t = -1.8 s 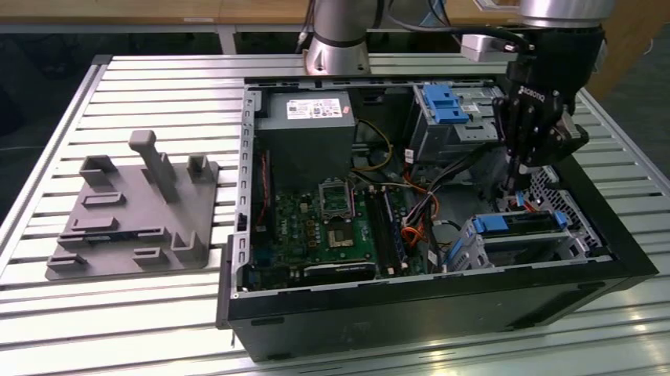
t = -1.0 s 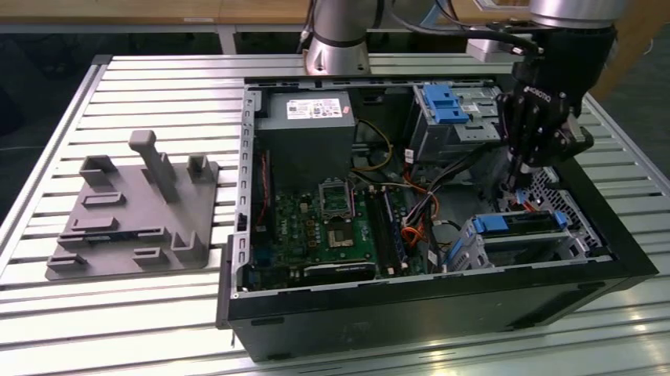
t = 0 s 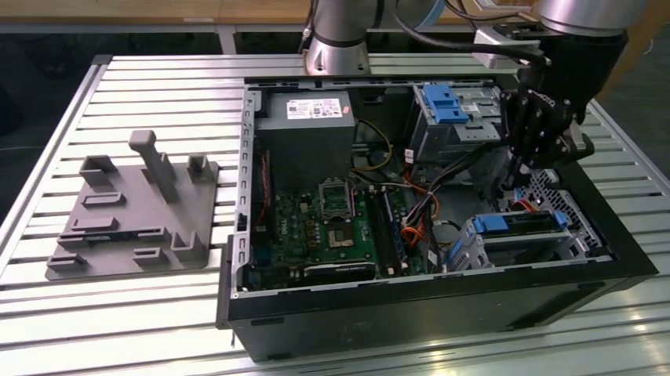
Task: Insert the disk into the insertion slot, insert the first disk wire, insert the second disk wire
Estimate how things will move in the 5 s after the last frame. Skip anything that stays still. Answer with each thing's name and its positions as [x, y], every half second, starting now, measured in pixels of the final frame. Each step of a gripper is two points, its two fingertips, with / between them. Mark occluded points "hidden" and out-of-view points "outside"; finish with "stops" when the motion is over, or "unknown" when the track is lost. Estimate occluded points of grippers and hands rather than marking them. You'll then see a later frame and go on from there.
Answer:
blue SATA cable: [517, 195] [523, 201] [526, 206] [528, 211] [526, 210] [524, 208] [525, 209] [525, 212] stops
gripper: [512, 183]/[514, 186] [518, 188]/[520, 191] [523, 196]/[525, 198] [524, 200]/[526, 202] [521, 195]/[523, 198] [520, 195]/[522, 198] [521, 197]/[523, 200] [523, 200]/[524, 203] stops

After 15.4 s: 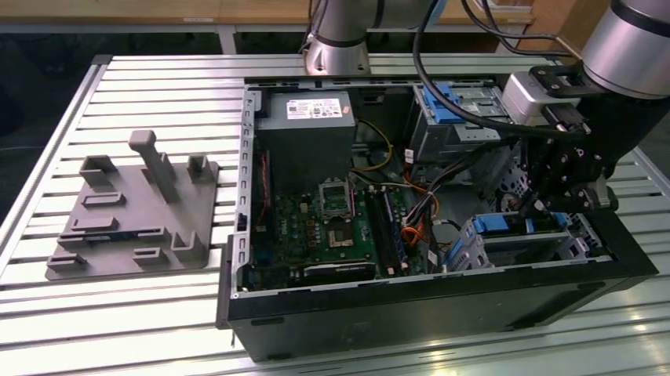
gripper: [526, 213]/[528, 216] [526, 213]/[528, 216] [526, 213]/[528, 216] [526, 213]/[528, 216] [526, 214]/[528, 217] [525, 215]/[527, 218] [525, 216]/[527, 219] [524, 217]/[526, 220] [523, 217]/[525, 221] [526, 204]/[535, 218] [535, 191]/[547, 208]

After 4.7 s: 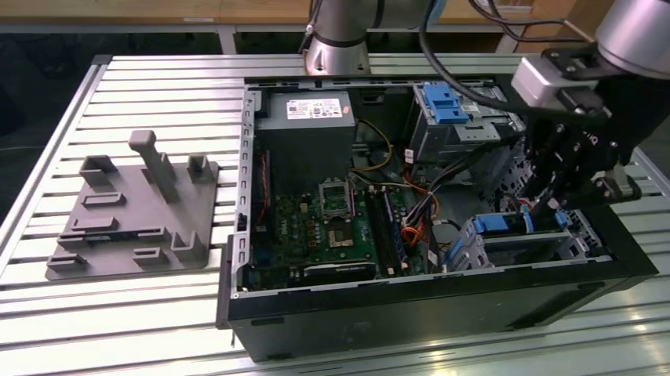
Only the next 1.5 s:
gripper: [529, 198]/[540, 215] [539, 185]/[551, 202] [546, 177]/[558, 194] [548, 181]/[556, 191]

